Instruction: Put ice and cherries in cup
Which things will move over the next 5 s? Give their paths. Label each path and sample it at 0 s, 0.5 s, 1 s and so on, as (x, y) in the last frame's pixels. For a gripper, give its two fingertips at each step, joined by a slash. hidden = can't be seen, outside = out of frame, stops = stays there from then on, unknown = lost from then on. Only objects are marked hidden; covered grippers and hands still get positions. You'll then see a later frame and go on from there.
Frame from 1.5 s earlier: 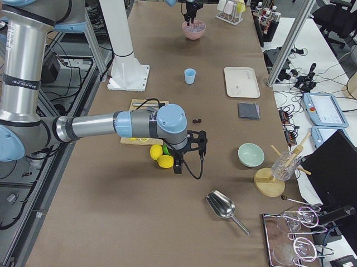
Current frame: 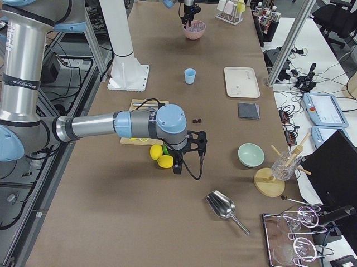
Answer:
clear ice cube: (188, 28) (188, 28) (188, 28) (188, 28) (188, 28) (194, 24) (204, 24) (209, 31) (200, 49) (192, 67) hidden
robot's left gripper: (187, 29)/(183, 31) (187, 30)/(183, 32) (186, 31)/(183, 32) (185, 32)/(184, 32) (186, 31)/(184, 32) (190, 27)/(189, 28) (203, 22)/(202, 23) (208, 34)/(207, 34) (193, 61)/(192, 61) (191, 71)/(189, 72) (189, 72)/(188, 73)

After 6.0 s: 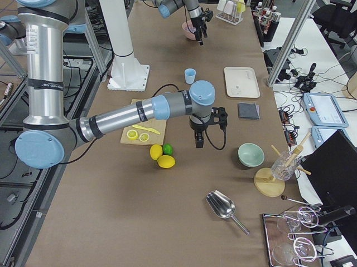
pair of dark red cherries: hidden hidden (197, 121) (197, 121) (197, 121) (197, 121) (197, 119) (200, 106) (203, 93) (200, 80) (196, 71)
robot's left gripper: (204, 41)/(200, 48) (213, 24)/(212, 32) (212, 20)/(212, 28) (211, 16)/(211, 23) (211, 15)/(212, 22) (211, 15)/(212, 22) (211, 15)/(212, 22) (211, 15)/(212, 22) (211, 14)/(212, 21) (212, 3)/(212, 10) outside/(211, 4)
robot's right gripper: (197, 128)/(198, 146) (202, 108)/(206, 122) (201, 103)/(206, 115) (196, 105)/(200, 117) (197, 113)/(199, 123) (197, 117)/(198, 125) (196, 118)/(196, 123) (196, 116)/(196, 117) (202, 94)/(202, 95) (200, 75)/(200, 76) (196, 70)/(196, 70)

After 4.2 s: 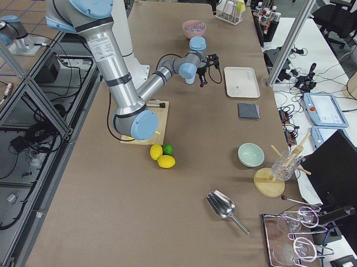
pair of dark red cherries: (202, 85) (198, 77) (194, 70) (190, 69) (190, 71) (190, 72) (190, 74) hidden hidden hidden (190, 75)
robot's left gripper: (212, 11)/(213, 18) outside/(211, 6) outside/(210, 4) outside/(210, 4) outside/(209, 4) outside/(208, 3) outside/(204, 1) outside outside stops
robot's right gripper: (202, 85)/(202, 85) (198, 73)/(199, 73) (195, 69)/(195, 69) (190, 66)/(190, 66) (189, 69)/(189, 69) (188, 68)/(189, 71) (191, 70)/(194, 79) (203, 90)/(207, 101) (208, 123)/(213, 138) (201, 164)/(205, 183) (193, 183)/(195, 204)

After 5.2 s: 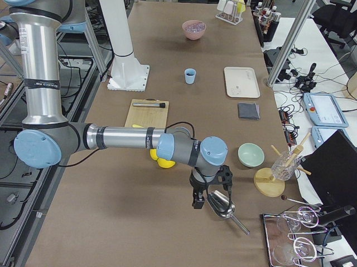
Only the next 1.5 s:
robot's right gripper: (193, 184)/(194, 205) (193, 183)/(194, 203) (194, 181)/(195, 201) (195, 178)/(196, 198)

